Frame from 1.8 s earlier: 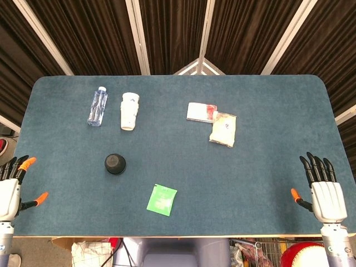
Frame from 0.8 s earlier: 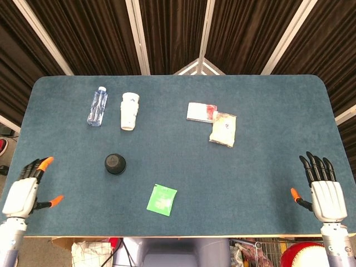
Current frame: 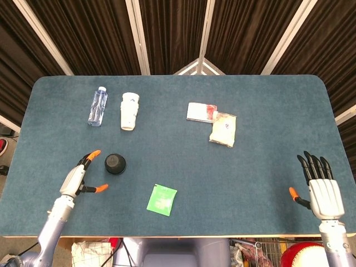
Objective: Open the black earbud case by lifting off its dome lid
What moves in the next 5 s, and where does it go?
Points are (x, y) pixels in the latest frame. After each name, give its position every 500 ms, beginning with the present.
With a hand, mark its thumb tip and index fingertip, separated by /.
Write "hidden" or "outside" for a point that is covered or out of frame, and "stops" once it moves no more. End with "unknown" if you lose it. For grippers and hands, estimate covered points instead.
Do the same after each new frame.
black dome lid: (115, 163) (115, 163) (115, 163) (115, 163) (115, 163) (115, 163) (115, 163) (114, 164) (117, 162) (125, 153) (120, 157)
black round case base: (116, 164) (116, 164) (116, 164) (116, 164) (116, 164) (116, 164) (116, 164) (116, 165) (118, 163) (126, 154) (121, 158)
left robot hand: (107, 185)/(100, 151) (112, 181)/(104, 147) (117, 179)/(109, 147) (118, 178)/(111, 146) (119, 177)/(113, 146) (120, 176)/(114, 145) (121, 176)/(115, 145) (121, 175)/(115, 146) (123, 173)/(119, 145) (132, 167)/(129, 136) (126, 169)/(124, 141)
right robot hand: (290, 188)/(298, 155) (288, 186)/(295, 154) (288, 188)/(295, 156) (287, 190)/(293, 157) stops

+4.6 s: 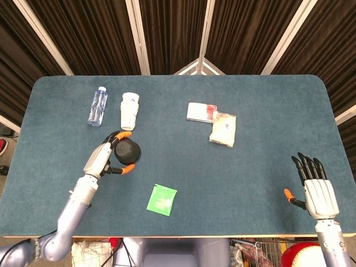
black dome lid: (127, 151) (118, 158) (114, 156) (111, 154) (113, 152) (104, 159) (107, 157) (116, 159) (120, 161) stops
black round case base: (128, 152) (120, 159) (115, 157) (112, 154) (114, 152) (106, 159) (109, 158) (117, 160) (121, 163) stops
left robot hand: (134, 165)/(131, 133) (125, 170)/(122, 142) (121, 169)/(118, 140) (119, 168)/(116, 137) (121, 167)/(119, 133) (111, 172)/(109, 144) (114, 168)/(111, 142) (122, 171)/(120, 146) (125, 173)/(124, 147) (127, 174)/(126, 147) (124, 172)/(123, 146)
right robot hand: (285, 189)/(292, 156) (284, 190)/(291, 157) (285, 191)/(291, 159) (284, 192)/(291, 160) (282, 191)/(288, 159) (282, 191)/(288, 159) stops

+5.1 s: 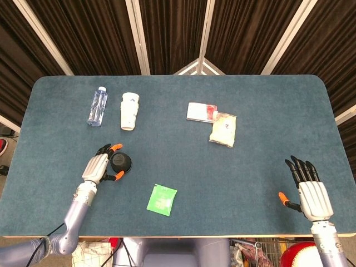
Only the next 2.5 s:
black dome lid: (121, 162) (121, 161) (131, 159) (150, 161) (154, 164) (154, 164)
left robot hand: (123, 172)/(122, 145) (122, 169)/(121, 145) (132, 167)/(131, 142) (151, 170)/(152, 146) (158, 180)/(157, 146) (136, 177)/(135, 140)

